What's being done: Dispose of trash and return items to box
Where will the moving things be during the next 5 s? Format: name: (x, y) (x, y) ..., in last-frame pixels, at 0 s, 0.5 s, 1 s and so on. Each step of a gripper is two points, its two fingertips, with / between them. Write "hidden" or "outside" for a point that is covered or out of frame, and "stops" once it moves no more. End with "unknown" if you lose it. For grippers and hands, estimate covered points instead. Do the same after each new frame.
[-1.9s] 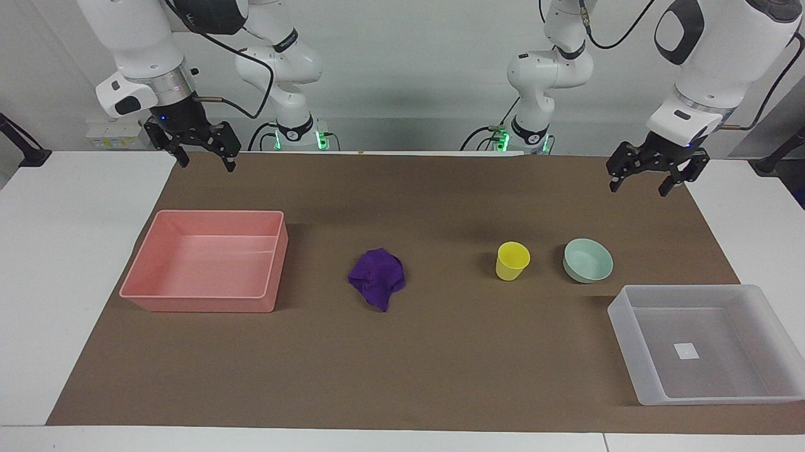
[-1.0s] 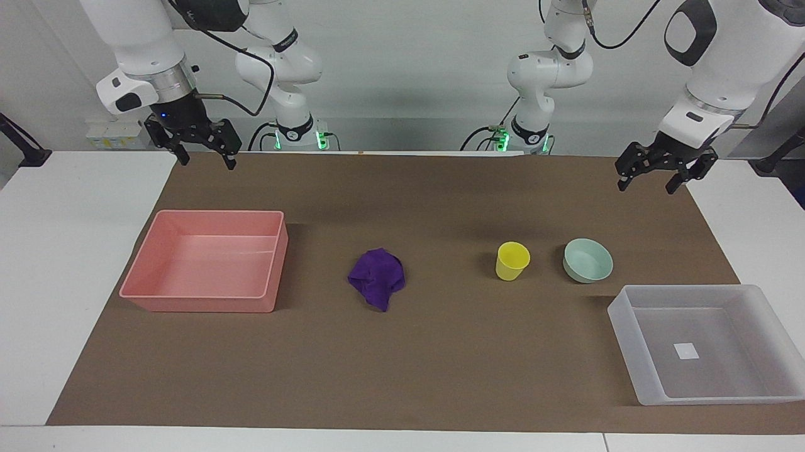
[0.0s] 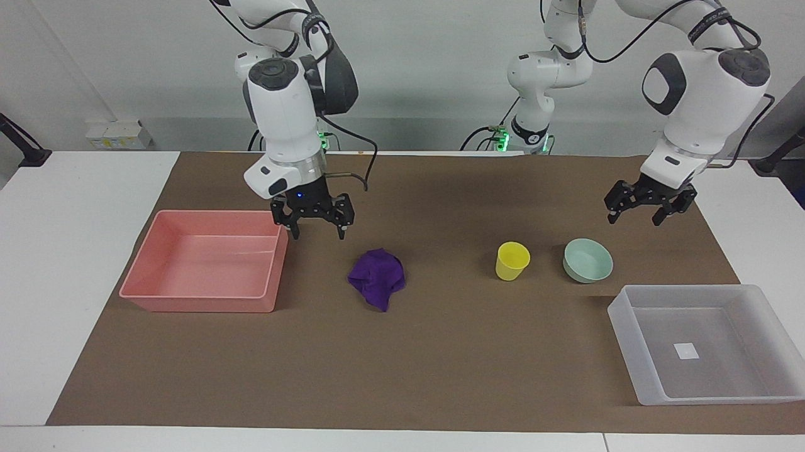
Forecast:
purple cloth: (377, 277) (377, 277) (377, 278) (374, 280) (369, 275) (312, 249) (232, 237) (208, 255) (222, 261) stops
mint green bowl: (587, 260) (587, 260) (587, 260) (584, 259) (589, 255) (619, 258) (668, 295) (707, 347) (696, 348) (689, 347) (689, 347)
robot's left gripper: (613, 222)/(654, 223) (599, 253)/(636, 253) (586, 266)/(620, 266) (590, 270)/(605, 270) (612, 256)/(614, 256) (644, 257)/(645, 257) (706, 306)/(707, 305) (729, 343)/(731, 343) (720, 346)/(722, 346) (709, 343)/(724, 341) (695, 309)/(739, 307)
robot's right gripper: (299, 236)/(340, 237) (342, 278)/(380, 275) (362, 287)/(397, 282) (367, 285)/(385, 282) (365, 274)/(369, 274) (310, 250)/(314, 250) (216, 240)/(221, 240) (204, 258)/(208, 259) (217, 267)/(225, 267) (196, 263)/(232, 264) (199, 232)/(238, 235)

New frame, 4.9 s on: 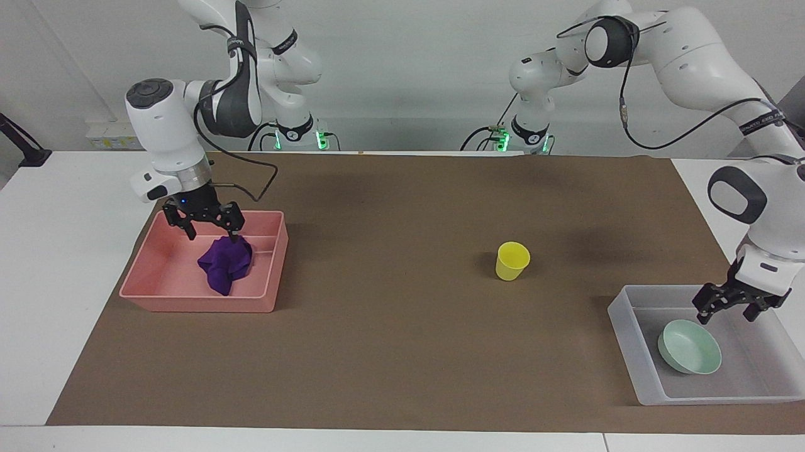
yellow cup: (512, 261) (512, 261) (512, 261) (514, 261) (527, 261) (561, 267) (638, 288) (647, 289) (693, 334) (687, 337) (688, 337)
robot's left gripper: (704, 320)/(746, 317) (623, 264)/(666, 265) (537, 259)/(575, 260) (517, 261)/(544, 263) (525, 263)/(526, 263) (571, 267)/(572, 267) (677, 291)/(678, 291) (713, 329)/(714, 329) (712, 335)/(713, 334) (695, 338)/(710, 336) (679, 304)/(723, 304)
robot's right gripper: (195, 238)/(234, 240) (204, 208)/(246, 213) (175, 153)/(220, 159) stops

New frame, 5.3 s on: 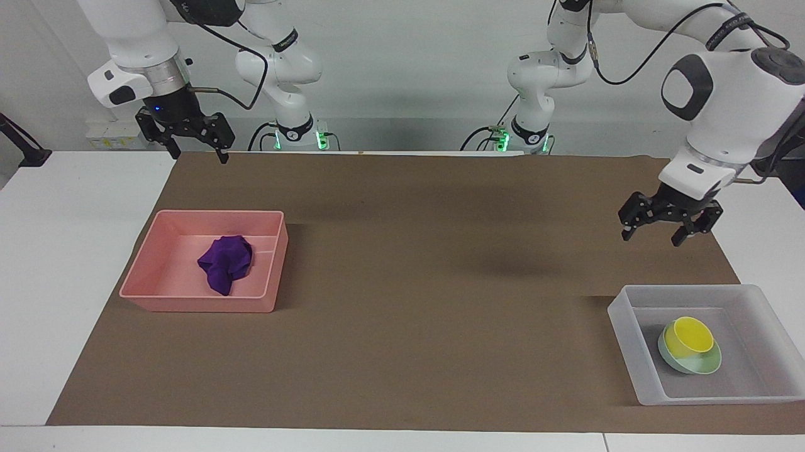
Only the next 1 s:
robot's left gripper: (631, 241)/(677, 246) (619, 189)/(667, 195) (620, 176)/(667, 182)

